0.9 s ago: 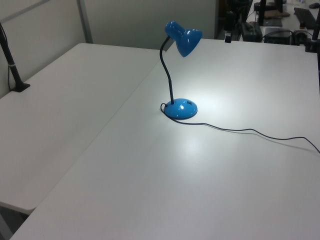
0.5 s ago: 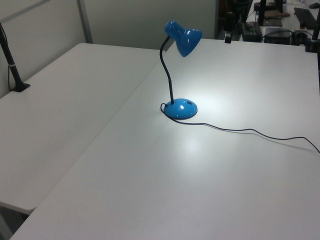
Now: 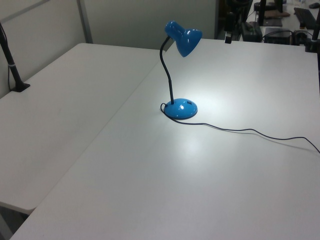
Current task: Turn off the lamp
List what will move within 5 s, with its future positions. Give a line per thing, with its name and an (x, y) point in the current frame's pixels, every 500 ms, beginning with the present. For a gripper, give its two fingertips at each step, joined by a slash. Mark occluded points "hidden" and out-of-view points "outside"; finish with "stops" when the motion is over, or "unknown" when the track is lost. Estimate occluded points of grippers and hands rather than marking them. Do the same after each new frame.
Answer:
gripper: (234, 36)/(228, 43) (235, 55)/(238, 62) (223, 81)/(223, 81) (206, 94)/(206, 94) (197, 97)/(197, 98) (194, 100)/(194, 100) (192, 103)/(192, 103) (192, 103)/(192, 103) (192, 104)/(192, 104) (210, 100)/(210, 100) (235, 67)/(235, 75)

